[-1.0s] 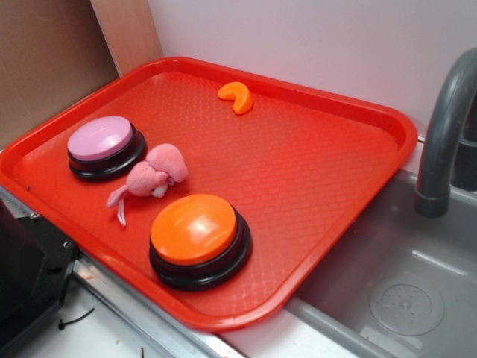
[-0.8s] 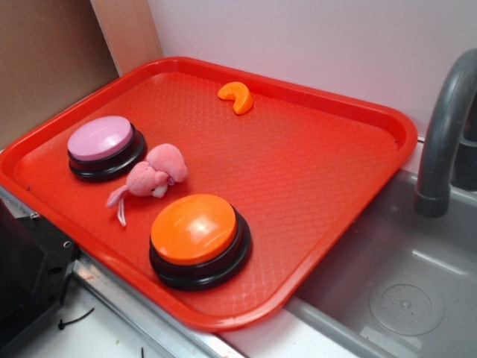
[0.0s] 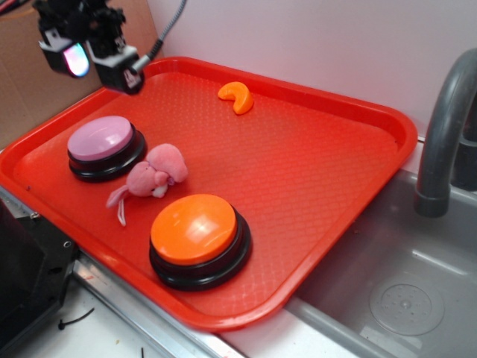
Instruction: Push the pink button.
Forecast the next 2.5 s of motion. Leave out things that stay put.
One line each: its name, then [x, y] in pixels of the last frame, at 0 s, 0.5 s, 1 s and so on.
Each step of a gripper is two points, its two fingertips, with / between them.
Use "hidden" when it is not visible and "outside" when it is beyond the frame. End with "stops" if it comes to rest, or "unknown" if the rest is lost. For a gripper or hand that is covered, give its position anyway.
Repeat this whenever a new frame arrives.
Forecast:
robot's right gripper: [86, 76]/[131, 87] [88, 121]/[126, 135] [102, 123]/[138, 137] [87, 109]/[124, 124] [73, 84]/[112, 99] [62, 69]/[102, 82]

